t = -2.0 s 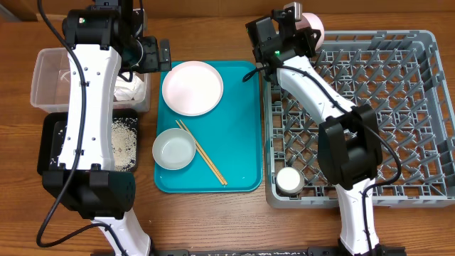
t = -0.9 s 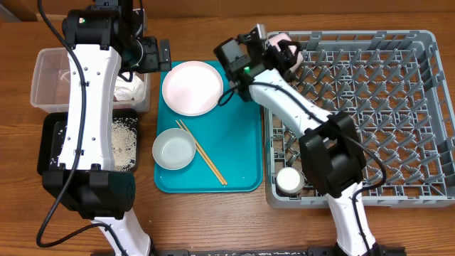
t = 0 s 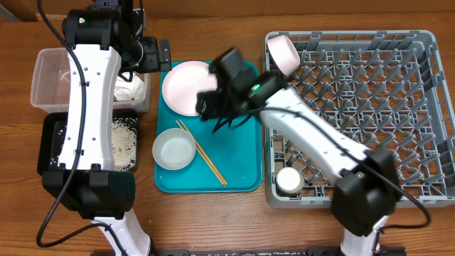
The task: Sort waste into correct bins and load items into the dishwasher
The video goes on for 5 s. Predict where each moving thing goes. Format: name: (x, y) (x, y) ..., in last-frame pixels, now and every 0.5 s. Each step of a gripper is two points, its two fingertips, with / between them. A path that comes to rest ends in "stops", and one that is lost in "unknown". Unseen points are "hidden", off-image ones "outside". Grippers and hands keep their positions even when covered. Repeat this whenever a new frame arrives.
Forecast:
pale grey bowl: (174, 149) (182, 138) (190, 128) (198, 118) (241, 103) (284, 87) (310, 82) (294, 96) (288, 103) hidden hidden
robot's right gripper: (197, 110)/(223, 107) (189, 140)/(206, 139) (198, 146)/(198, 146) (227, 116)/(227, 116) (318, 69)/(318, 69) (324, 72)/(324, 72) (320, 86)/(320, 86) (303, 98)/(309, 96) (276, 108)/(301, 100) (262, 94)/(299, 90) (266, 84)/(302, 88)

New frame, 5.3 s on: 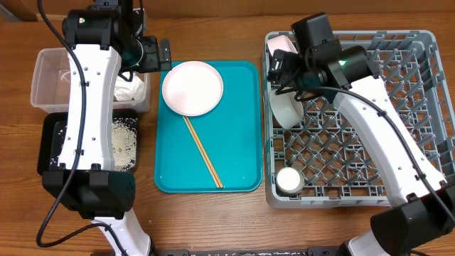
pink plate: (193, 88) (193, 88) (192, 89) (192, 93) (191, 96) (212, 75) (311, 33) (344, 46) (332, 69) (328, 76) (327, 77)
robot's left gripper: (130, 70)/(168, 65) (131, 68)/(169, 63) (124, 63)/(162, 57) stops
robot's right gripper: (272, 70)/(308, 79) (226, 57)/(252, 62) (206, 88)/(226, 95) (217, 103)/(224, 106) (221, 104)/(222, 105) (235, 69)/(236, 69) (361, 43)/(361, 43) (365, 65)/(365, 65) (338, 73)/(353, 75) (308, 66)/(346, 72) (288, 52)/(329, 57)

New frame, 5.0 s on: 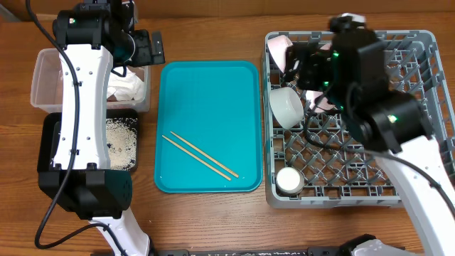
robot's right gripper: (283, 55)/(324, 59) (225, 99)/(258, 94) (212, 121)/(242, 112) (212, 123)/(240, 113) (193, 152)/(215, 136) (198, 159)/(214, 144) (192, 160)/(213, 139) (192, 160)/(210, 137) (192, 164)/(206, 143) (188, 168)/(205, 142) (194, 161)/(202, 148)

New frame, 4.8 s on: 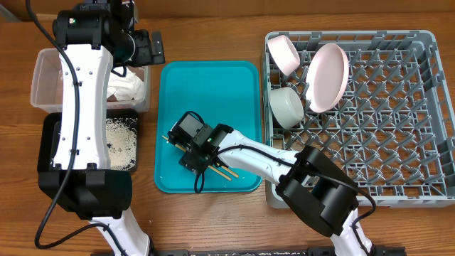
wooden chopstick: (196, 158) (203, 150) (214, 138) stops
wooden chopstick: (205, 154) (210, 149) (219, 141) (219, 141) (219, 141) (223, 140) (235, 129) (275, 120) (323, 132) (326, 144) (320, 147)
robot's right gripper: (190, 164)/(201, 146) (198, 154)/(207, 143) (210, 136)/(223, 127) (212, 119)/(228, 114) (216, 126)/(230, 121) (220, 132)/(227, 130) (228, 132)/(228, 132) (287, 87)/(287, 87) (326, 114)/(326, 114) (321, 125)/(331, 124) (296, 104)/(312, 103)

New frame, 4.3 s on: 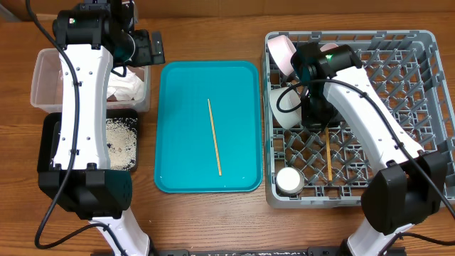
wooden chopstick: (215, 137) (215, 137) (215, 137) (215, 137) (215, 137) (215, 137) (215, 137) (243, 126) (278, 113) (308, 125) (311, 136)
wooden chopstick: (328, 142) (322, 146) (317, 149) (311, 152) stops
robot's right gripper: (326, 125)/(327, 125) (316, 123)/(329, 121) (256, 101)/(276, 99) (231, 109)/(250, 105) (216, 120)/(234, 115) (210, 127)/(222, 124) (212, 134)/(221, 132) (223, 135)/(224, 135) (279, 99)/(279, 99) (310, 117)/(310, 117) (307, 119)/(322, 116)

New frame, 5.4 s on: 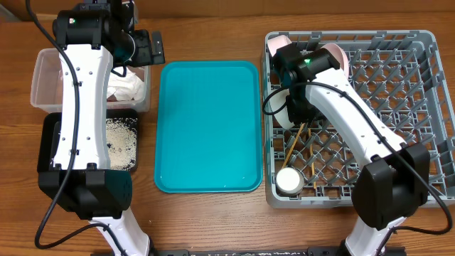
robot's left gripper: (124, 63)/(162, 57) (124, 63)/(162, 57) (124, 63)/(162, 57) (124, 63)/(162, 57) (124, 63)/(162, 57) (124, 63)/(162, 57) (124, 63)/(162, 57) (124, 63)/(162, 57) (124, 61)/(162, 55) (106, 40)/(151, 37) (117, 123)/(160, 126)
robot's right gripper: (306, 118)/(322, 115) (288, 103)/(330, 101) (299, 116)/(343, 115) (350, 87)/(399, 87) (343, 123)/(385, 121) (328, 144)/(365, 139) stops

